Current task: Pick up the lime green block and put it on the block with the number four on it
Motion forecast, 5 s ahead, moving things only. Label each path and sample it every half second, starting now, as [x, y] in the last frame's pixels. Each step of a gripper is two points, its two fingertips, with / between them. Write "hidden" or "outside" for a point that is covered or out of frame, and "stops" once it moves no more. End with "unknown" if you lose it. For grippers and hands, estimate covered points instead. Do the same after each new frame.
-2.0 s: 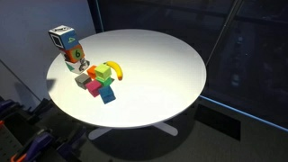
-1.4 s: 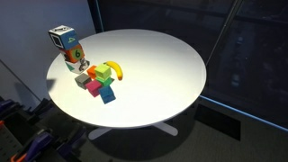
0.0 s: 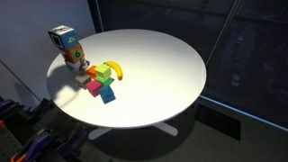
gripper: outside outside outside [83, 16]/[69, 9] [87, 25]/[73, 18] [87, 25]/[73, 18] [92, 37]/[79, 30] [104, 55]/[91, 48] [107, 64]/[93, 58] [107, 63]/[94, 57] [109, 63]/[96, 57]

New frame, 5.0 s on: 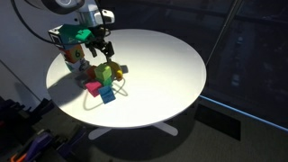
lime green block: [103, 72] [103, 72] [103, 72] [103, 72] [103, 72] [103, 72] [102, 72] [102, 73] [101, 73] [100, 68] [97, 58]
gripper: [109, 63]/[96, 57] [111, 65]/[98, 59] [112, 67]/[99, 62] [112, 69]/[99, 63] [111, 70]/[99, 65] [112, 72]/[99, 66] [111, 73]/[99, 68] [110, 74]/[100, 69] [107, 75]/[100, 72] [104, 70]/[99, 67] [102, 61]/[96, 58]

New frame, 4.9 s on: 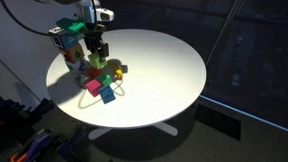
lime green block: [98, 61] [95, 50] [91, 40] [85, 29] [75, 22] [68, 20] [61, 21] [57, 21] [53, 22] stops
gripper: [102, 64]/[97, 60] [100, 54]/[95, 51] [97, 43]/[91, 40] [89, 31]/[83, 29] [81, 25]/[74, 23] [74, 23]/[67, 22] [68, 24]/[61, 22] [63, 25]/[56, 23] [59, 25]/[52, 23] stops

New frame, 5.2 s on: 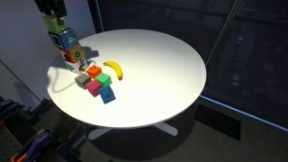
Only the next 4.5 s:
gripper: [62, 26]/[54, 25] [62, 27]/[55, 26] [65, 27]/[53, 25] [65, 26]/[52, 23] [64, 22]/[50, 19] [63, 15]/[48, 12] [58, 9]/[44, 6] [48, 5]/[34, 2] [37, 2]/outside outside

